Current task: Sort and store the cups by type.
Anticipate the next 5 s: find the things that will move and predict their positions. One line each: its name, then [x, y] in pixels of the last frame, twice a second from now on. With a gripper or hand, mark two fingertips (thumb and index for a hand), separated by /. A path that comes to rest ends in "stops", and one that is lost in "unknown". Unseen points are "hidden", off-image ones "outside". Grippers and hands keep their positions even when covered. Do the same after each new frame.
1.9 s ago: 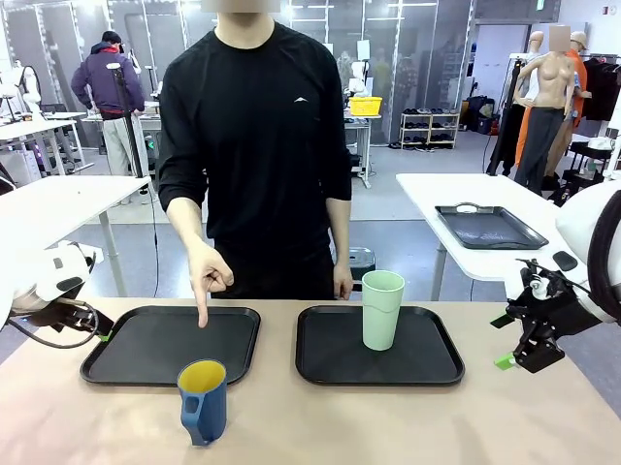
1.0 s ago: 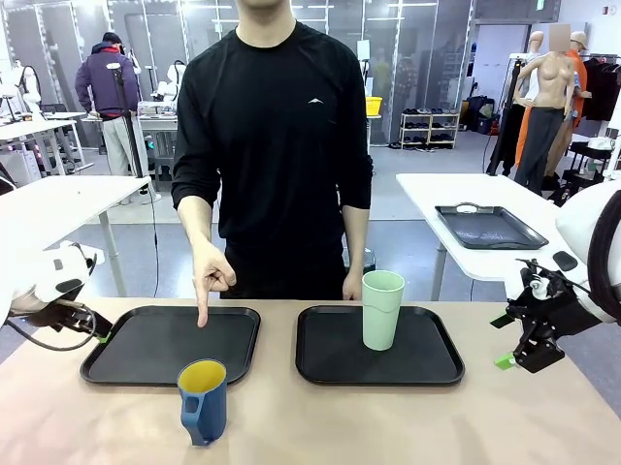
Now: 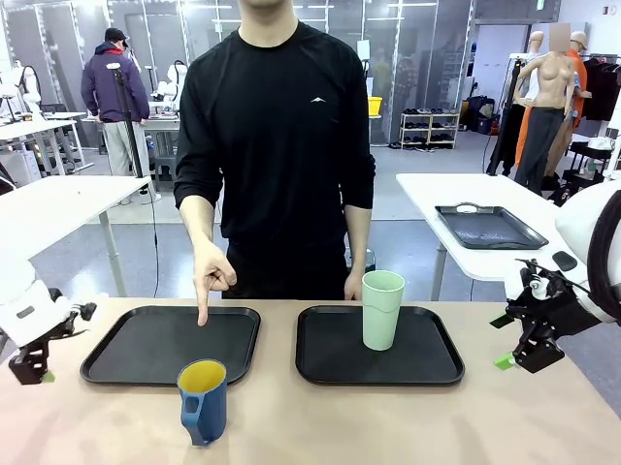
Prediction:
robot's left gripper: [49, 376]/[65, 333] [40, 382]/[61, 338] [78, 398]/[100, 354] [119, 409]/[140, 365] [129, 413]/[147, 369] [140, 395]/[162, 354] [139, 390]/[161, 350] [139, 391]/[162, 351] [151, 384]/[173, 346] [164, 390]/[189, 354] [168, 403]/[194, 367]

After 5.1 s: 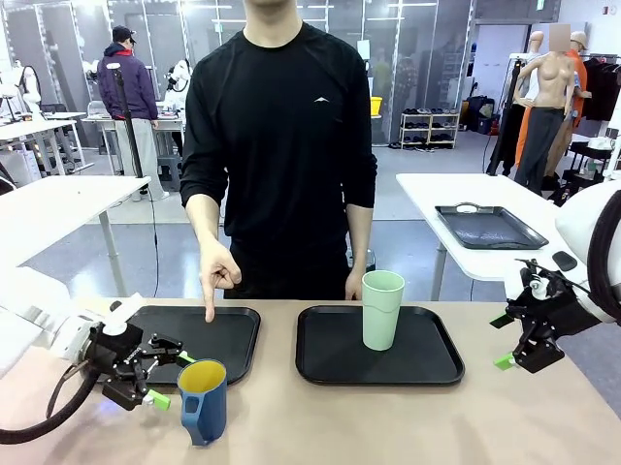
blue mug with yellow interior: [203, 402] [203, 402] [203, 402] [203, 402] [203, 402] [203, 402] [205, 400] [205, 400] [200, 392] [166, 350] [153, 325]
hand on the left: [237, 282]/[209, 321] [237, 281]/[209, 319] [237, 280]/[210, 319] [238, 281]/[210, 320] [239, 281]/[211, 320] [237, 282]/[210, 321] [235, 282]/[208, 321] [242, 269]/[232, 279] [223, 290]/[219, 299] [215, 298]/[212, 310] [215, 299]/[211, 311]
robot's left gripper: [170, 405]/[196, 369] [179, 413]/[206, 377] [181, 416]/[209, 380] [184, 420]/[213, 384] [192, 425]/[222, 389] [201, 428]/[231, 392] [211, 426]/[235, 397] [218, 422]/[232, 405] [208, 420]/[231, 394] [178, 376]/[200, 350] [166, 346]/[185, 321]

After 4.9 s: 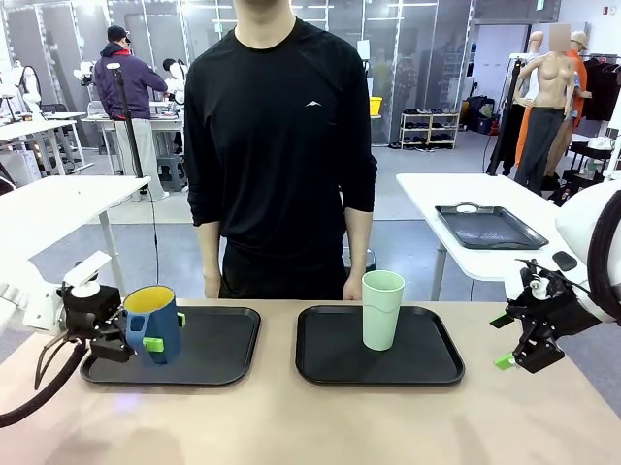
blue mug with yellow interior: [153, 325] [153, 326] [157, 314] [164, 289] [167, 279] [169, 294] [173, 309] [176, 315] [177, 317] [176, 317] [169, 315]
robot's left gripper: [166, 348]/[185, 322] [167, 349]/[185, 324] [171, 335]/[186, 311] [182, 289]/[191, 272] [182, 290]/[190, 275] [183, 307]/[191, 292] [185, 325]/[194, 308] [188, 330]/[199, 313] [188, 331]/[199, 314] [183, 336]/[198, 312] [182, 336]/[196, 312]

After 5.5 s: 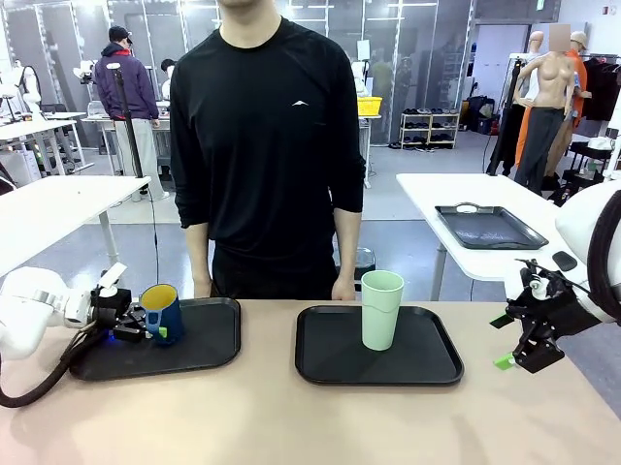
hand on the left: [208, 300]/[203, 312] [208, 300]/[203, 312] [209, 300]/[204, 312] [210, 299]/[205, 311] [212, 297]/[207, 309] [212, 297]/[207, 309] [212, 297]/[207, 309] [212, 297]/[207, 309] [213, 298]/[209, 309] [218, 298]/[213, 310] [226, 299]/[220, 310]
hand on the right: [334, 302]/[342, 308] [335, 302]/[343, 308] [335, 302]/[343, 308] [336, 302]/[343, 308] [335, 302]/[343, 308] [335, 302]/[343, 308] [336, 301]/[343, 307] [336, 301]/[344, 307] [339, 301]/[346, 307] [344, 301]/[351, 306] [352, 301]/[359, 307]
robot's left gripper: [168, 333]/[181, 310] [165, 333]/[178, 311] [161, 333]/[173, 312] [159, 326]/[171, 307] [155, 323]/[167, 305] [145, 325]/[155, 307] [123, 323]/[132, 305] [114, 312]/[121, 292] stops

